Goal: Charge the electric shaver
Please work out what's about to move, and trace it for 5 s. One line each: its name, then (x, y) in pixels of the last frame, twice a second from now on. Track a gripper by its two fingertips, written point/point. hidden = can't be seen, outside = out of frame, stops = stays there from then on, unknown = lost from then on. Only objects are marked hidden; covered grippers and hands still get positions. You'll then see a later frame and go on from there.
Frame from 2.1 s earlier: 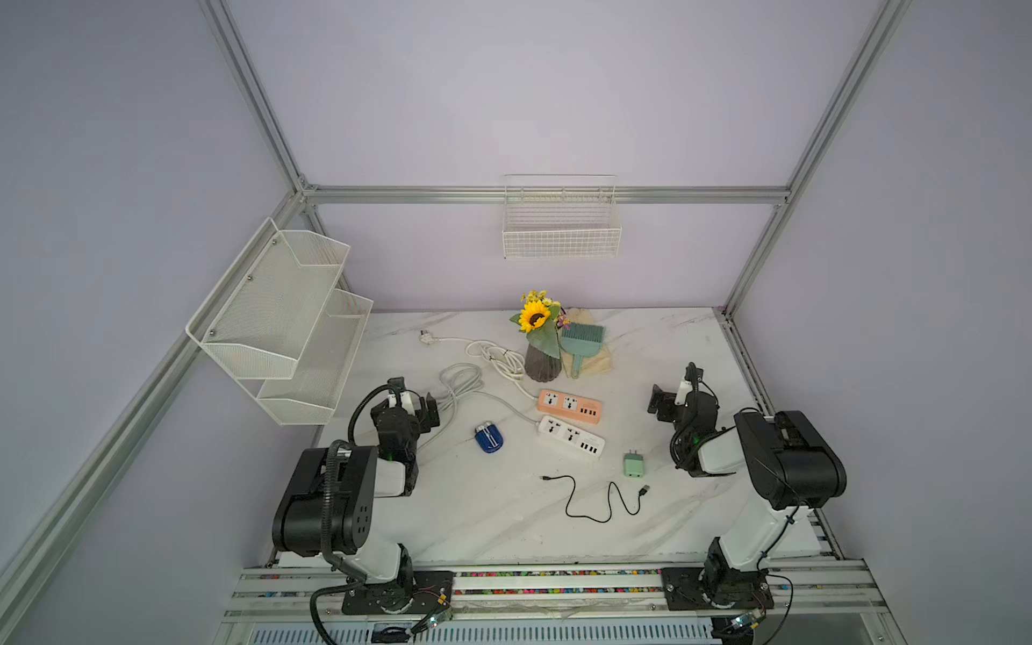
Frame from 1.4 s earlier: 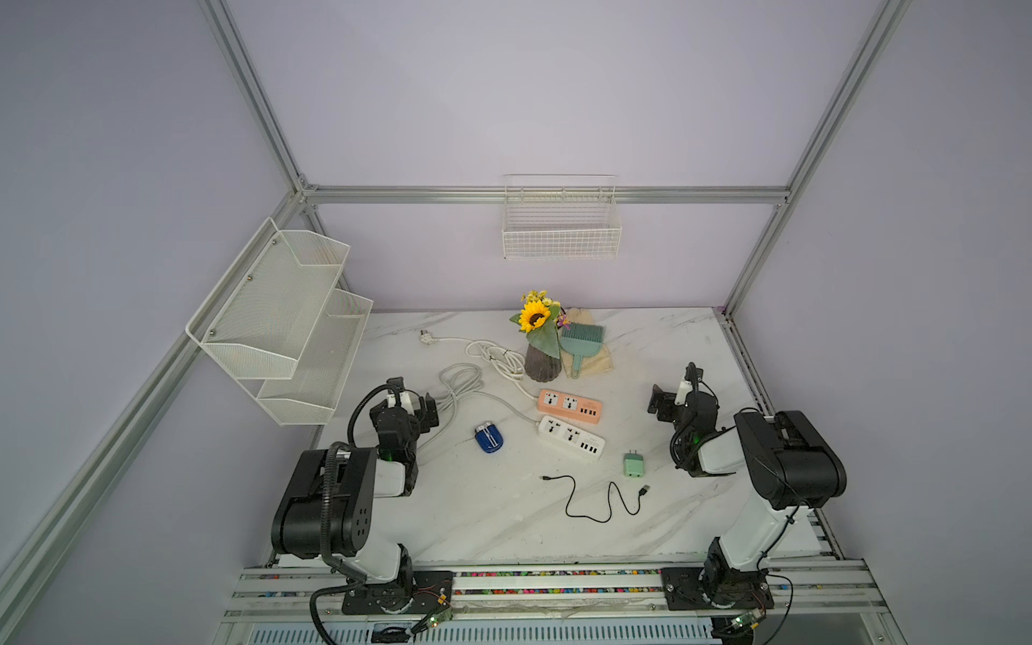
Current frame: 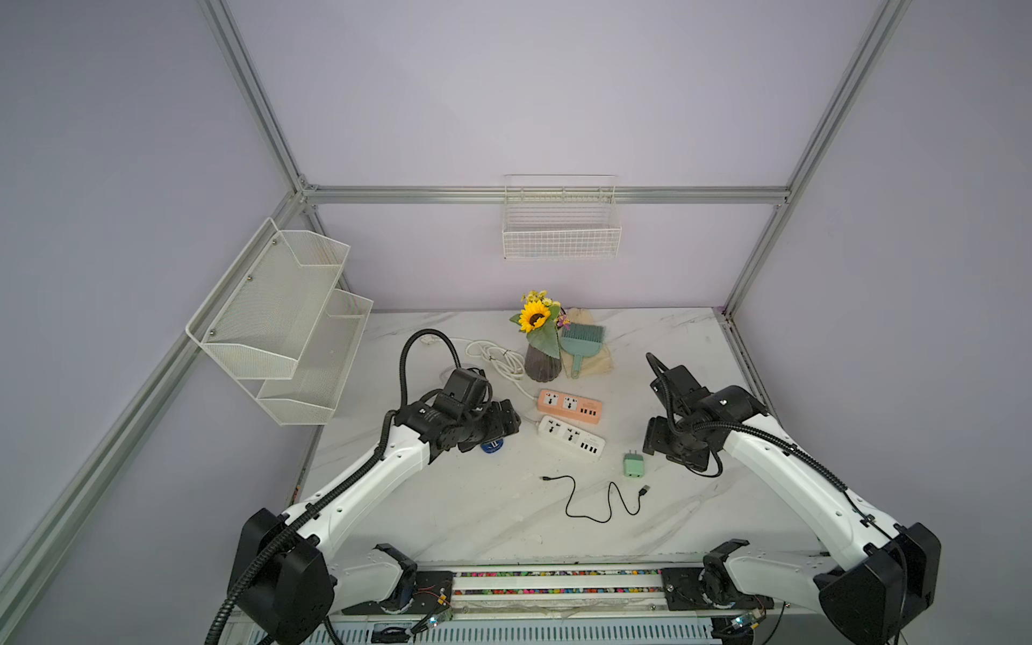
black USB cable: (597, 501) (597, 501) (597, 501) (597, 501) (592, 457) (574, 417) (563, 403) (559, 390) (557, 388) (551, 388) (535, 388)
robot's left gripper: (486, 432)/(519, 419) (505, 433)/(534, 423) (509, 434)/(537, 424) (510, 435)/(538, 425) (520, 429)/(544, 415) (566, 383)/(576, 355) (585, 378)/(587, 360) (587, 368)/(587, 362) (588, 367)/(588, 365) (571, 368)/(572, 366) (554, 386)/(555, 384)
robot's right gripper: (648, 447)/(681, 459) (650, 487)/(664, 497) (642, 483)/(654, 494) (643, 486)/(650, 491) (643, 445)/(645, 447) (607, 365)/(607, 368) (593, 361)/(593, 364) (592, 365)/(592, 367) (591, 366)/(591, 369) (603, 362)/(614, 389) (618, 457)/(650, 467)

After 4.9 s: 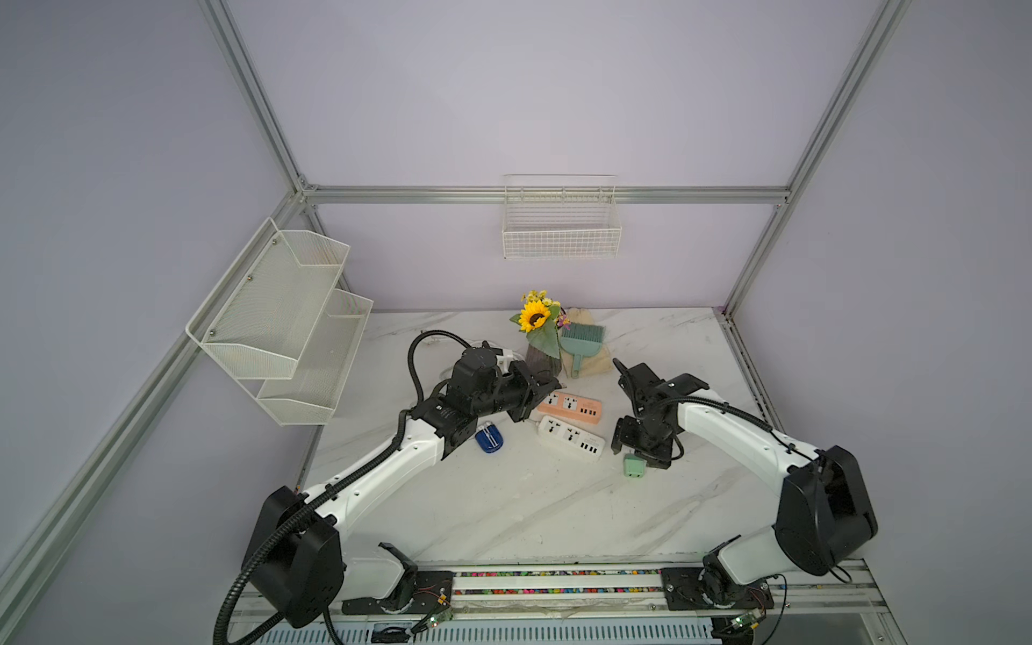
black USB cable: (535, 387) (531, 392) (531, 392) (538, 373) (550, 352) (559, 346) (561, 345) (561, 345) (559, 346) (556, 348) (547, 361)
green charger plug: (634, 464) (634, 464) (630, 460) (607, 374) (600, 332) (597, 328) (598, 327) (596, 329) (592, 332) (588, 336) (584, 347)
robot's left gripper: (556, 382)/(556, 381) (551, 391)/(552, 389) (552, 390)/(552, 389) (554, 349)/(555, 348) (570, 332)/(570, 331) (581, 330)/(581, 329) (581, 326)/(582, 325) (582, 327)/(582, 326) (582, 327)/(582, 326) (580, 326)/(580, 324) (551, 356)/(574, 330)
robot's right gripper: (616, 451)/(648, 463) (622, 465)/(650, 469) (621, 457)/(640, 461) (605, 362)/(608, 378) (605, 319)/(599, 334) (603, 315)/(597, 329) (603, 315)/(596, 330) (601, 319)/(595, 334) (597, 318)/(592, 333) (590, 318)/(587, 333) (583, 328)/(583, 346)

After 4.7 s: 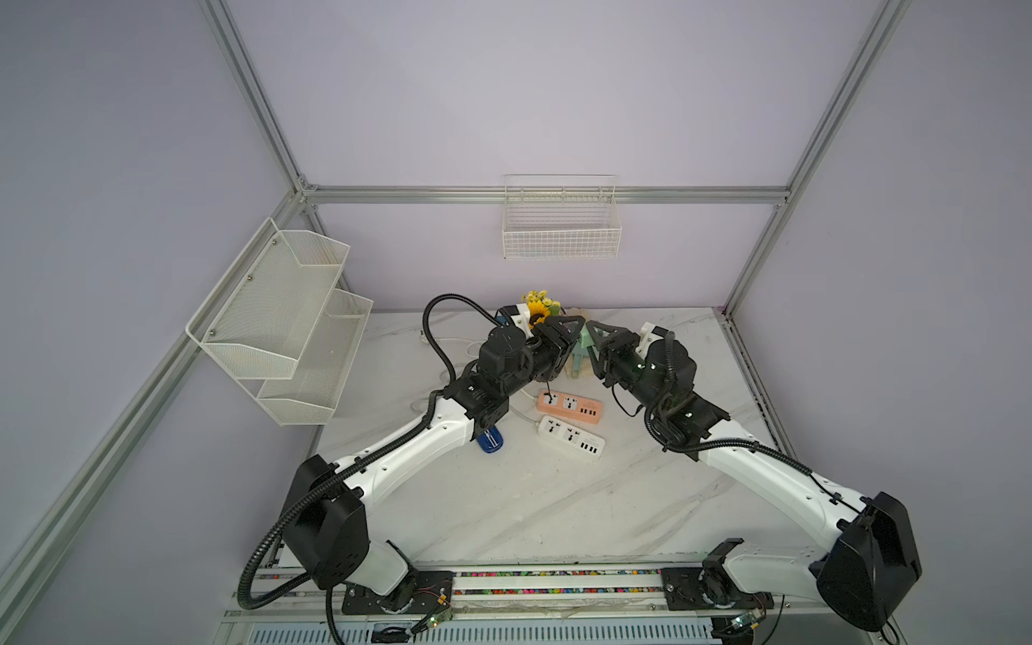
black USB cable: (555, 348) (542, 370) (530, 392) (522, 405) (522, 407) (523, 417) (529, 437) (542, 450) stops
green charger plug: (587, 337) (583, 354) (578, 371) (576, 380) (577, 380) (570, 386) (560, 404) (558, 422) stops
robot's left gripper: (576, 338)/(585, 319) (535, 355)/(565, 341) (544, 370)/(571, 368) (545, 373)/(570, 372) (561, 376)/(571, 376) (560, 379)/(570, 378) (549, 414)/(557, 406) stops
robot's right gripper: (586, 324)/(585, 340) (576, 336)/(578, 355) (560, 359)/(564, 378) (564, 367)/(566, 387) (564, 369)/(566, 389) (570, 365)/(575, 395) (607, 366)/(629, 381) (609, 391)/(633, 398) (608, 411)/(630, 415) stops

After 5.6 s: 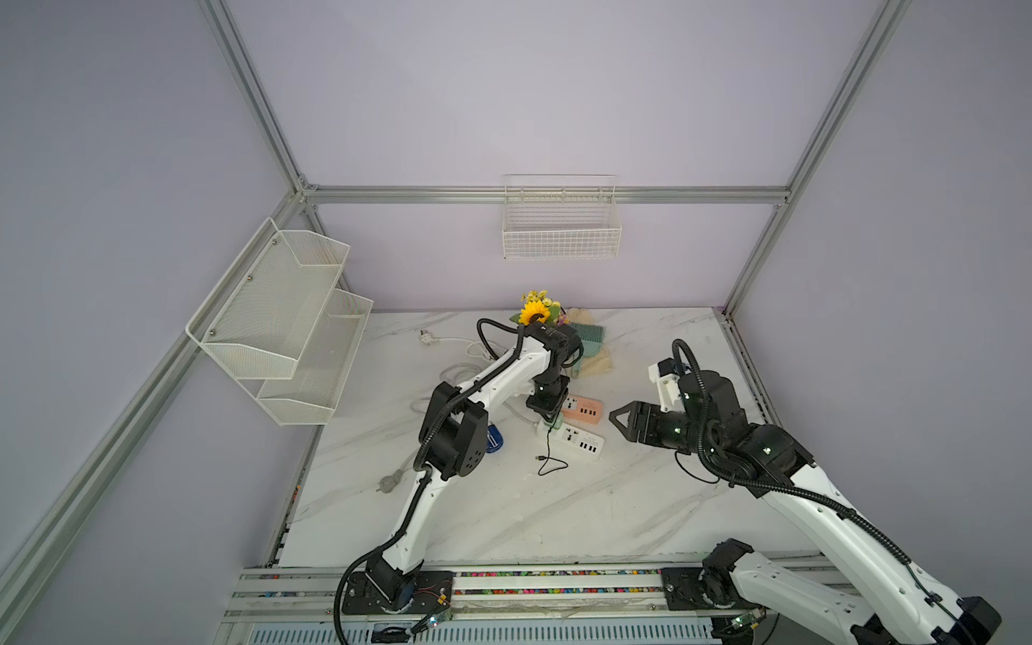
robot's left gripper: (551, 422)/(555, 414) (545, 422)/(554, 406) (521, 419)/(542, 386) (465, 436)/(490, 411) (473, 445)/(497, 429) (472, 460)/(495, 441) (467, 462)/(488, 441) (463, 459)/(491, 430) (468, 451)/(495, 424) (481, 455)/(504, 433) (507, 463)/(525, 438)
robot's right gripper: (610, 416)/(632, 421) (610, 416)/(632, 421) (609, 416)/(631, 421) (582, 431)/(604, 431) (588, 424)/(609, 426) (586, 426)/(607, 428) (537, 472)/(554, 470) (534, 468)/(553, 462) (531, 465)/(536, 464) (535, 461)/(537, 461) (543, 431)/(544, 432)

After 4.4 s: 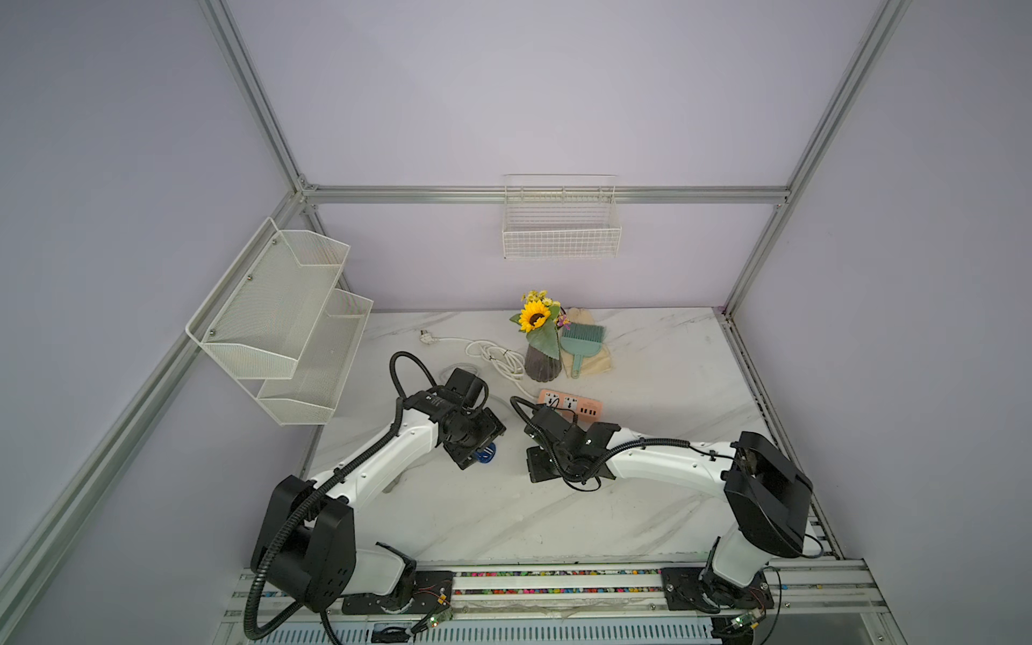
black USB cable: (545, 442) (548, 438) (550, 434) (553, 429) (556, 426) (551, 422) (543, 413) (531, 405) stops
robot's left gripper: (478, 456)/(502, 433) (498, 460)/(517, 436) (525, 466)/(535, 438) (537, 447)/(539, 437) (537, 449)/(540, 436) (539, 442)/(539, 441) (529, 420)/(529, 419) (513, 419)/(513, 419) stops
robot's right gripper: (534, 465)/(536, 464) (542, 432)/(544, 433) (547, 429)/(548, 431) (556, 417)/(557, 418) (559, 415)/(560, 417) (559, 413)/(560, 414) (572, 406)/(576, 425) (520, 440)/(526, 455) (516, 425)/(519, 437) (517, 420)/(519, 429) (518, 424)/(518, 427)

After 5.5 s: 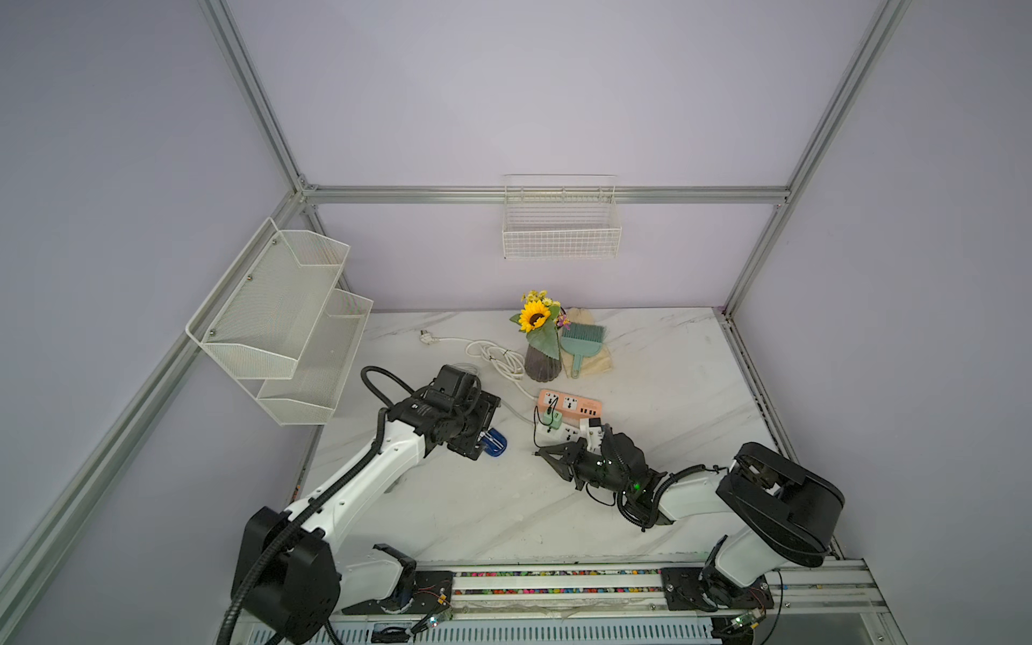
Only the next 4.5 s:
robot's left gripper: (485, 442)/(499, 406) (480, 465)/(501, 434) (484, 453)/(500, 433) (487, 451)/(500, 433) stops
robot's right gripper: (540, 451)/(541, 453) (541, 467)/(542, 469) (538, 463)/(539, 465) (529, 458)/(529, 459) (523, 446)/(524, 448) (522, 442)/(523, 443) stops

